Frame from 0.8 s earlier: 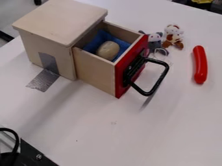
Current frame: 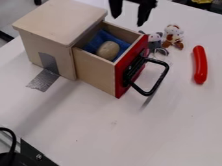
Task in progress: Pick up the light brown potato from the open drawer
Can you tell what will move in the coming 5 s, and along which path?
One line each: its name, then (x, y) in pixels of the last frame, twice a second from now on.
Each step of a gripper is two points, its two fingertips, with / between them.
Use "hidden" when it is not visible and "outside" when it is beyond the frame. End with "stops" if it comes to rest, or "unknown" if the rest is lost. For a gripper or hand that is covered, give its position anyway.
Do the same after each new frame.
light brown potato: (108, 51) (108, 51) (107, 51) (106, 51) (108, 52) (109, 52) (110, 52) (111, 53) (114, 55) stops
red-fronted wooden drawer with black handle: (117, 59) (117, 59) (117, 59) (117, 59) (117, 59) (117, 59) (117, 59) (118, 60) (122, 61) stops
black robot gripper: (115, 18)/(139, 26) (95, 39)/(117, 49) (87, 49)/(110, 60) (91, 53)/(111, 62) (98, 49)/(114, 58) (110, 29)/(119, 35) (115, 21)/(122, 23) (107, 38)/(125, 45) (103, 50)/(125, 60) (105, 51)/(124, 60) (112, 45)/(125, 50)

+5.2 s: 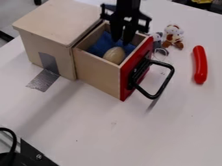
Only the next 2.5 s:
light brown potato: (114, 56) (114, 57) (113, 59) (113, 54) (113, 45) (113, 38)
red-fronted wooden drawer with black handle: (122, 61) (122, 62) (123, 63) (124, 63) (125, 64) (127, 64)
black robot gripper: (116, 42)/(126, 45) (117, 29)/(126, 32) (101, 53)/(121, 60) (97, 58)/(120, 65) (99, 49)/(122, 56) (101, 43)/(123, 49)

